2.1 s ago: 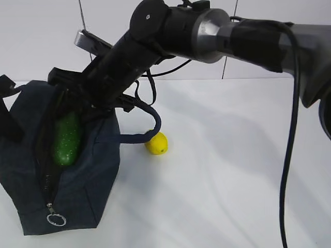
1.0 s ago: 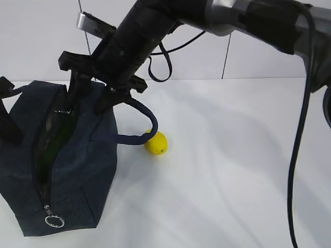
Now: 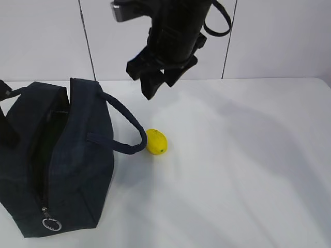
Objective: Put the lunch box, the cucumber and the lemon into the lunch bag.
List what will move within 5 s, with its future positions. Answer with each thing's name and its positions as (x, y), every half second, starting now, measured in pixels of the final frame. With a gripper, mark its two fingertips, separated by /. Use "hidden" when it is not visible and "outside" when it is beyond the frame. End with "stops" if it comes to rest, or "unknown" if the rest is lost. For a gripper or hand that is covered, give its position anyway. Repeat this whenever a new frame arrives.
yellow lemon: (156, 142) (156, 142) (156, 142) (156, 142) (156, 142) (158, 143) (161, 144) (163, 145) (158, 122) (127, 96) (91, 79)
robot's right gripper: (146, 98)/(164, 88) (156, 123)/(172, 111) (151, 143)/(168, 133) (141, 145)/(158, 136) (144, 146)/(163, 135) (147, 153)/(165, 142) (147, 151)/(163, 141) (154, 152)/(169, 142) (146, 130)/(162, 120) (135, 89)/(156, 83) (71, 70)/(98, 77)

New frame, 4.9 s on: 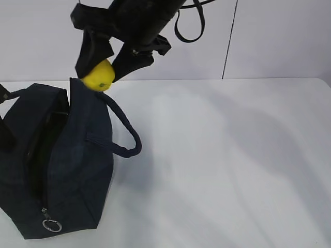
yellow lemon: (98, 75) (57, 101) (55, 133) (62, 143) (68, 145) (68, 152) hidden hidden hidden hidden hidden
robot's left gripper: (23, 149)/(23, 149) (24, 148)/(24, 148) (24, 148)/(25, 148) (25, 148)/(25, 148) (25, 148)/(25, 148) (25, 148)/(25, 148) (20, 146)/(25, 143) (2, 127)/(11, 122) outside outside outside
robot's right gripper: (77, 71)/(104, 77) (33, 95)/(61, 106) (32, 131)/(58, 139) (53, 141)/(77, 145) (54, 145)/(78, 148) (50, 142)/(81, 145) (41, 110)/(74, 111) (80, 70)/(112, 65) (116, 88)/(149, 79) (147, 116)/(180, 104) (147, 120)/(178, 107)

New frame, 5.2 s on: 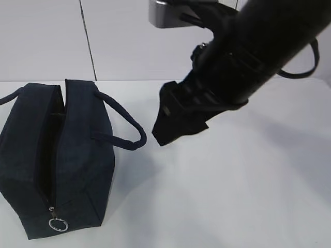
robot's right gripper: (158, 138)/(188, 122) (195, 144)/(219, 127) (198, 195)/(215, 175) (168, 218)/(184, 192) outside/(148, 245) outside outside/(78, 232) outside/(73, 229) (41, 244)/(60, 225) outside/(59, 233) outside/(53, 234)

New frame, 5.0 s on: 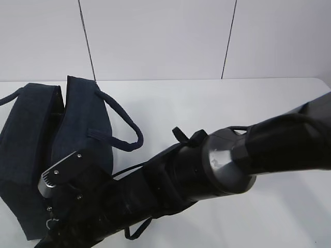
navy zippered lunch bag: (56, 158) (56, 158) (56, 158) (56, 158) (56, 156) (56, 155) (54, 156) (54, 155) (53, 154) (52, 152) (60, 136)
robot's right gripper: outside/(54, 235) (29, 247)/(47, 228) (30, 246)/(46, 229) (41, 235)/(42, 234) (39, 229)/(39, 229) (39, 229)/(39, 229) (33, 226)/(33, 226) (31, 198)/(31, 198) (18, 167)/(18, 167) (19, 127)/(19, 127) (37, 83)/(37, 83)

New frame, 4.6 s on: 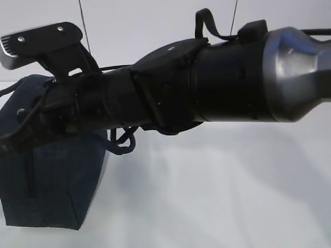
navy zippered lunch bag: (52, 151) (60, 134) (59, 134) (57, 133) (57, 133) (58, 136) (58, 139) (59, 140) stops
robot's left gripper: outside outside outside outside/(14, 151) (22, 146)/(36, 146) (34, 151)/(34, 152) (35, 157)/(36, 157) stops
robot's right gripper: (24, 120)/(24, 120) (36, 83)/(36, 83) (25, 88)/(25, 88) (23, 89)/(23, 89) (23, 89)/(23, 89) (28, 87)/(28, 87) (28, 78)/(28, 78) (42, 61)/(42, 61) (43, 62)/(43, 62) (47, 60)/(47, 60) (43, 47)/(43, 47)

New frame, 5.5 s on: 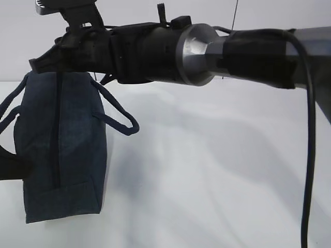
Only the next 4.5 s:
navy zippered lunch bag: (61, 146) (62, 152) (65, 155) (64, 155) (63, 155) (62, 155) (61, 154) (61, 157) (51, 162) (42, 168)
robot's left gripper: (37, 169)/(37, 169) (35, 183)/(35, 183) (26, 182)/(31, 185) outside/(13, 131) (15, 113)/(33, 106) (43, 116)/(57, 110) (57, 117)/(57, 117) (58, 120)/(58, 120) (40, 118)/(40, 118) (37, 124)/(38, 124)
robot's right gripper: (59, 52)/(59, 52) (66, 55)/(66, 55) (66, 59)/(66, 59) (65, 59)/(65, 59) (63, 59)/(63, 59) (62, 59)/(62, 59) (60, 59)/(60, 59) (59, 59)/(59, 59) (59, 69)/(59, 69) (54, 72)/(54, 72)

